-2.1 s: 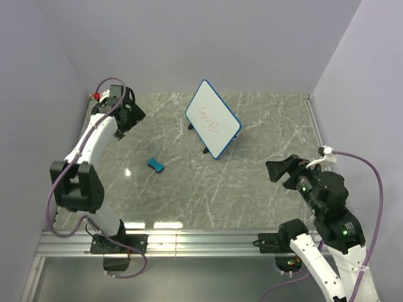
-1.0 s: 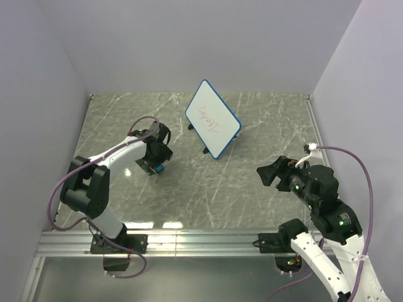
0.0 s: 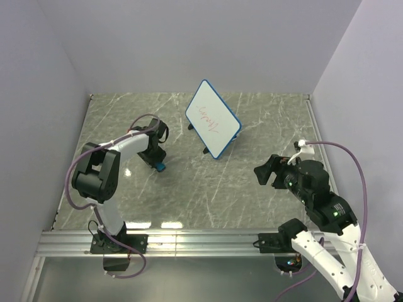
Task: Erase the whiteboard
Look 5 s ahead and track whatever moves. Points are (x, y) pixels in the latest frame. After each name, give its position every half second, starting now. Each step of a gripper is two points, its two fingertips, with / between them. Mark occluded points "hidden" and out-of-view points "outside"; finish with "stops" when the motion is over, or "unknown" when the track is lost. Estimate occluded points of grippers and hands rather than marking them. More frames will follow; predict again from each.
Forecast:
blue eraser: (157, 165) (164, 146) (185, 119) (207, 117) (215, 117) (211, 122) (203, 133) (206, 136) (220, 127) (219, 126) (211, 122)
robot's left gripper: (154, 166)/(160, 161) (157, 160)/(161, 157) (183, 109)/(188, 106) (210, 118)/(214, 116) (216, 115)/(220, 114) (216, 119)/(221, 117) (199, 142)/(202, 139) (204, 140)/(208, 137) (223, 126)/(226, 124) (220, 130)/(223, 127) (215, 116)/(218, 113)
robot's right gripper: (255, 168)/(274, 169) (251, 146)/(272, 147) (227, 105)/(245, 108) (225, 109)/(237, 113) (225, 118)/(229, 118) (224, 120)/(224, 120) (226, 119)/(226, 119) (226, 120)/(226, 120) stops

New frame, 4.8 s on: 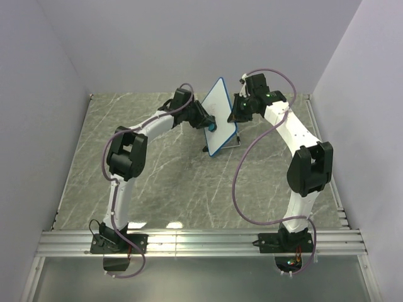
blue eraser: (212, 124) (211, 119) (209, 117) (212, 109) (206, 112) (204, 112) (208, 99) (201, 112) (191, 111) (164, 119) (149, 149)
robot's left gripper: (212, 125)/(215, 122) (218, 111)/(221, 108) (204, 126)/(207, 124) (218, 102)/(221, 99) (206, 114)/(208, 110) (203, 116)/(206, 113) (209, 97)/(210, 94) (200, 116)/(202, 113) (193, 113)/(195, 110) (159, 112)/(163, 109) (142, 151)/(148, 149)
robot's right gripper: (229, 121)/(229, 121) (228, 122)/(228, 122) (228, 122)/(228, 122) (227, 121)/(227, 121) (227, 122)/(227, 122) (226, 123)/(226, 123) (224, 125)/(224, 125) (224, 125)/(224, 125) (223, 125)/(223, 125) (220, 132)/(225, 132) (216, 141)/(233, 142)

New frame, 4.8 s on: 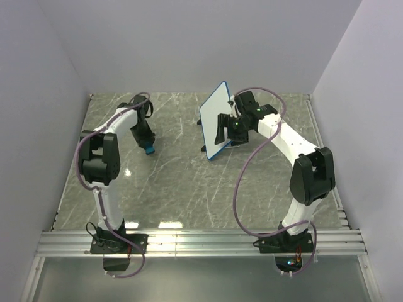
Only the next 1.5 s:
blue eraser: (149, 147) (150, 151) (151, 155) (151, 155)
robot's left gripper: (146, 148)/(151, 146) (140, 155)/(152, 150) (147, 154)/(161, 149) (159, 112)/(174, 105)
robot's right gripper: (216, 143)/(231, 144) (220, 132)/(239, 133) (231, 138)/(250, 139) (243, 159)/(260, 157)

